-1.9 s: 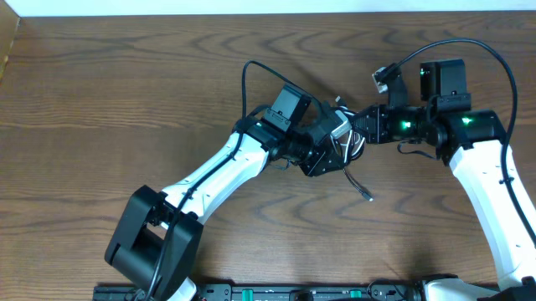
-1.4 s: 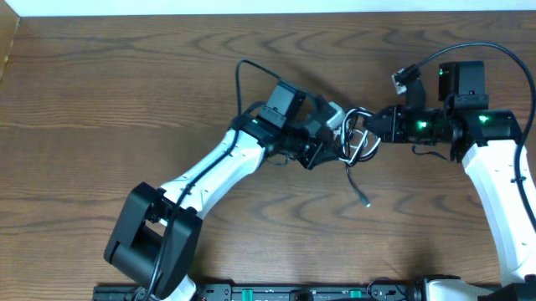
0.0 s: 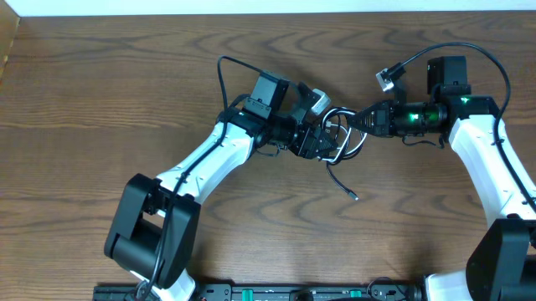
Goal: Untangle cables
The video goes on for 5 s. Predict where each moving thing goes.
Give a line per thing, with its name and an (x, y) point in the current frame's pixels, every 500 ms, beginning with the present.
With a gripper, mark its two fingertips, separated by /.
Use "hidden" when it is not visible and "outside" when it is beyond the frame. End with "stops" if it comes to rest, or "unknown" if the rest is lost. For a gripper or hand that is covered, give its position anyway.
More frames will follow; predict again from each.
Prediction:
white cable: (342, 135) (342, 135) (344, 117) (351, 88) (354, 74) (351, 94) (354, 113) (357, 107) (356, 115) (349, 126) (337, 116)
black cable with silver USB plug: (343, 145) (343, 146) (342, 125) (346, 99) (348, 88) (346, 109) (350, 129) (355, 124) (352, 132) (342, 143) (330, 132)
thin black cable: (343, 136) (343, 136) (342, 115) (350, 89) (353, 78) (344, 104) (338, 129) (344, 121) (344, 124) (337, 129) (330, 118)
robot's left gripper: (325, 137)/(337, 146) (335, 140)/(336, 141) (309, 146)/(310, 146) (291, 144)/(292, 144) (284, 140)/(304, 140) (295, 116)/(318, 122) (309, 124)/(342, 136) (337, 117)/(370, 138) (355, 126)/(356, 127) (343, 126)/(344, 127) (332, 105)/(333, 105)
robot's right gripper: (349, 121)/(349, 121) (350, 122)/(350, 122) (369, 100)/(369, 100) (383, 65)/(383, 65) (377, 50)/(377, 50) (357, 82)/(357, 82) (364, 94)/(364, 94) (360, 89)/(360, 89) (370, 89)/(370, 89) (390, 99)/(402, 102) (364, 99)/(381, 100)

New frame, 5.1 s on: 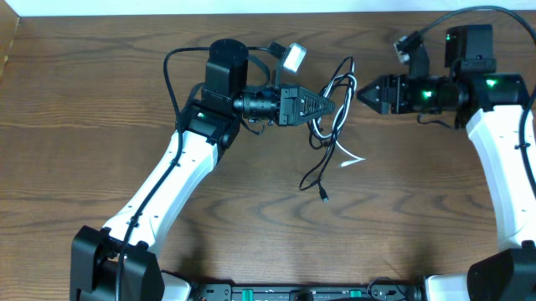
white cable: (337, 115) (331, 125) (331, 116) (331, 102) (369, 131) stops
black cable with silver USB plug: (330, 130) (329, 132) (329, 125) (330, 117) (366, 144) stops
thin black cable: (331, 115) (325, 122) (329, 103) (323, 96) (365, 126) stops
robot's left gripper: (333, 106)/(334, 106) (333, 104)/(334, 104) (326, 87)/(326, 87) (294, 77)/(294, 76) (272, 80)/(273, 80) (284, 102)/(285, 102) (278, 101)/(279, 100) stops
robot's right gripper: (358, 95)/(377, 94) (332, 92)/(352, 87) (328, 108)/(347, 111) (362, 107)/(378, 113) (403, 125)/(414, 128) (362, 103)/(379, 105) (338, 137)/(352, 136) (350, 154)/(363, 149) (349, 158)/(361, 152) (329, 166)/(341, 159) (335, 141)/(351, 137)

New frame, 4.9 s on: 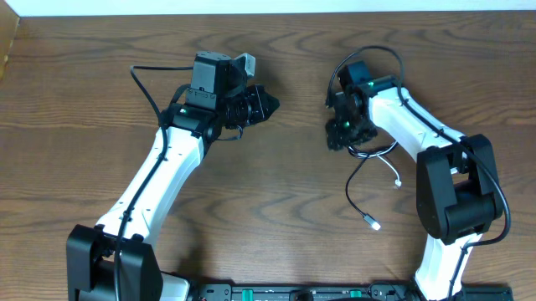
white cable: (370, 133) (370, 133) (370, 133) (366, 136) (362, 139) (300, 124) (291, 128) stops
black cable with silver USB plug: (366, 146) (366, 146) (366, 146) (362, 149) (358, 152) (303, 138) (302, 136) (305, 137) stops
thin black cable: (365, 129) (365, 129) (365, 129) (361, 131) (357, 134) (296, 114) (287, 121) (289, 123) stops
robot's left gripper: (276, 103)/(277, 103) (275, 106)/(276, 105) (275, 106)/(276, 105) (273, 105)/(274, 105) (268, 103)/(269, 103) (262, 91)/(263, 91) (274, 92)/(279, 92) (263, 109)/(273, 107) (243, 120)/(258, 118) (244, 121)/(257, 122) (247, 129)/(260, 131)
robot's right gripper: (332, 144)/(348, 140) (340, 136)/(349, 135) (343, 135)/(346, 135) (344, 128)/(347, 128) (340, 136)/(340, 136) (292, 118)/(292, 118) (294, 86)/(294, 86) (319, 85)/(336, 84) (347, 84)/(366, 84) (343, 89)/(363, 88) (345, 89)/(364, 88)

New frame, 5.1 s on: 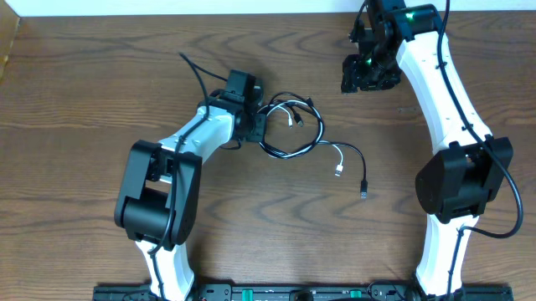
white cable: (295, 131) (296, 137) (293, 128) (295, 108) (291, 101) (291, 100) (287, 109) (287, 120) (307, 88) (318, 88) (334, 88)
black cable with silver USB plug: (307, 137) (308, 145) (304, 144) (304, 131) (299, 126) (298, 126) (303, 132) (306, 137) (317, 119) (329, 128) (327, 140)
thin black cable: (291, 124) (292, 129) (288, 123) (289, 105) (285, 100) (285, 100) (283, 108) (288, 121) (306, 89) (321, 90) (342, 91)
robot's left gripper: (252, 133)/(259, 134) (261, 139)/(262, 139) (280, 98)/(281, 98) (283, 65)/(284, 65) (282, 59)/(283, 58) (282, 54)/(283, 53) (277, 68)/(278, 67) (251, 88)/(265, 79) (240, 104)/(269, 88) (270, 91)/(300, 79) (299, 88)/(323, 76)
robot's right gripper: (344, 89)/(364, 87) (331, 90)/(347, 88) (307, 89)/(318, 86) (314, 94)/(328, 92) (312, 119)/(320, 107) (304, 121)/(304, 107) (296, 110)/(296, 110) (300, 110)/(300, 110) (319, 46)/(319, 46) (326, 49)/(326, 49) (320, 57)/(320, 57)

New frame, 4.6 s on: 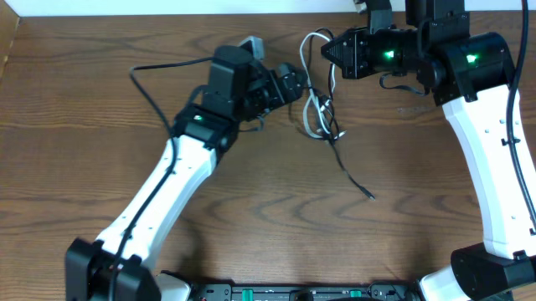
white cable: (319, 90) (338, 87) (357, 84) (363, 85) (333, 98) (274, 128) (272, 132) (274, 110) (277, 115) (270, 110) (262, 108)
black cable with silver USB plug: (332, 132) (326, 142) (320, 153) (311, 157) (298, 155) (289, 165) (291, 186) (300, 182) stops
thin black cable: (324, 92) (346, 91) (368, 91) (376, 96) (352, 113) (299, 138) (269, 151) (284, 139) (285, 139) (283, 138) (287, 135)
robot's left gripper: (277, 88)/(306, 75) (291, 92)/(315, 81) (265, 107)/(293, 101) (245, 116)/(269, 114) (239, 79)/(241, 78) (235, 47)/(236, 47) (275, 37)/(276, 36) (273, 37)/(274, 36) (281, 44)/(282, 43) (264, 26)/(265, 25) (260, 25)/(260, 24)
robot's right gripper: (324, 51)/(324, 51) (331, 56)/(331, 56) (441, 28)/(441, 28) (471, 29)/(471, 29) (402, 56)/(402, 56) (358, 81)/(392, 72) (328, 105)/(342, 73) (294, 92)/(301, 59) (285, 82)/(292, 55) (280, 92)/(289, 62) (288, 95)/(289, 57)

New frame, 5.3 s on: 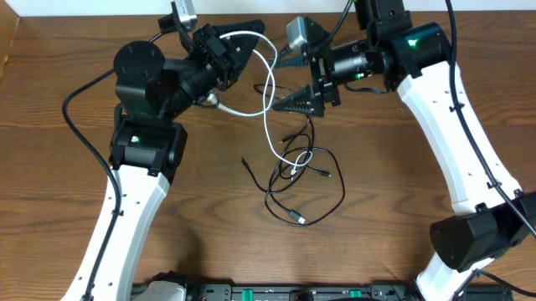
white cable: (264, 100) (268, 105) (266, 105) (268, 106) (270, 103) (271, 104) (265, 108) (271, 114) (293, 125) (293, 137) (293, 137)
robot's left gripper: (260, 25)/(260, 24) (267, 28)/(267, 27) (259, 25)/(259, 24) (266, 31)/(266, 30) (267, 33)/(268, 32) (264, 28)/(265, 27) (255, 57)/(267, 43) (245, 74)/(264, 61) (250, 53)/(251, 52) (236, 57)/(244, 53) (205, 84)/(214, 76)
robot's right gripper: (275, 105)/(272, 66) (274, 97)/(268, 59) (284, 92)/(277, 60) (272, 99)/(268, 63) (275, 88)/(279, 50) (266, 76)/(266, 76) outside outside outside (347, 75)/(361, 72) (296, 116)/(322, 110)

